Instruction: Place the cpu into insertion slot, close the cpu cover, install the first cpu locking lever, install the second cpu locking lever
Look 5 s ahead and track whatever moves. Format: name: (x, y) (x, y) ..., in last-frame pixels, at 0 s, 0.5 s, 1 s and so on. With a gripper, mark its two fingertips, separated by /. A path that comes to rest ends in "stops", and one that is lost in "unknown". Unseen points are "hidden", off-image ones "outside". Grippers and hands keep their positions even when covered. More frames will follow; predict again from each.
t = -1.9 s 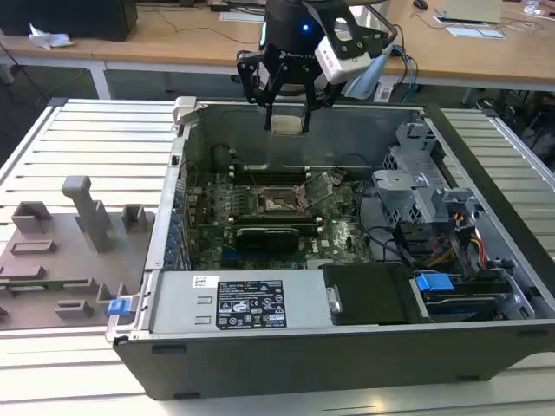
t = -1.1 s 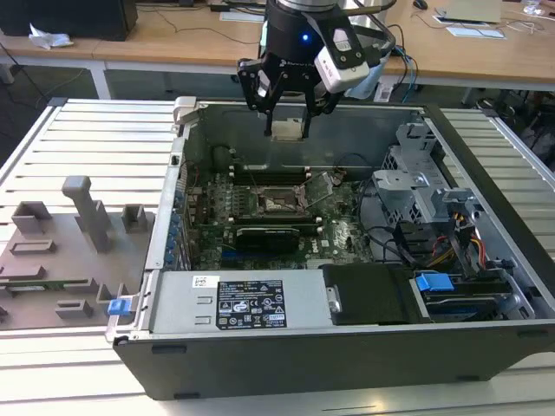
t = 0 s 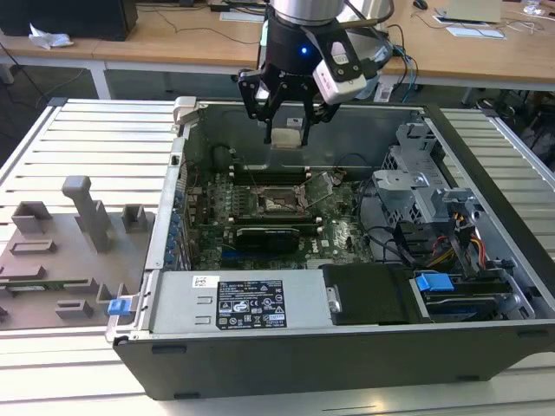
square silver CPU: (286, 139) (285, 142) (285, 146) (285, 150) (284, 153) (284, 158) (288, 162) (291, 167) (291, 172) stops
gripper: (300, 142)/(270, 141) (300, 146)/(270, 145) (299, 150)/(270, 149) (299, 153)/(269, 152) (298, 157)/(269, 156) (298, 162)/(269, 161) (300, 165)/(272, 164) (305, 169)/(277, 168) (305, 175)/(278, 174) (304, 179)/(277, 178) (304, 181)/(277, 180)

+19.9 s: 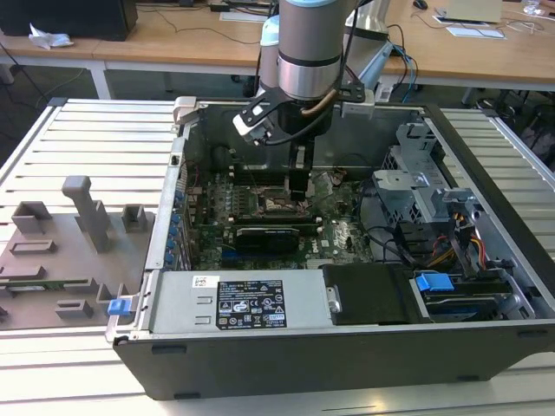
square silver CPU: (299, 186) (299, 186) (297, 186) (295, 186) (292, 187) (289, 188) (286, 189) (283, 190) (281, 191) stops
gripper: (298, 200)/(300, 181) (298, 199)/(299, 181) (300, 199)/(298, 181) (301, 199)/(297, 181) (297, 200)/(294, 181) (288, 200)/(285, 182) (285, 201)/(283, 183) stops

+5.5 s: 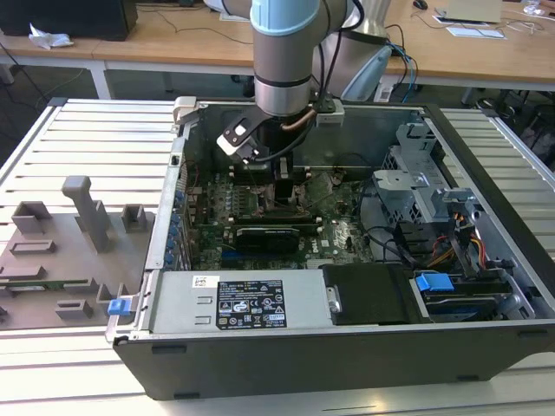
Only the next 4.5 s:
gripper: (281, 205)/(279, 188) (281, 208)/(279, 190) (280, 209)/(278, 191) (280, 211)/(278, 193) (280, 211)/(278, 194) (281, 212)/(279, 194) (281, 213)/(279, 192) (281, 208)/(279, 188) (282, 200)/(280, 183) (282, 183)/(281, 181)

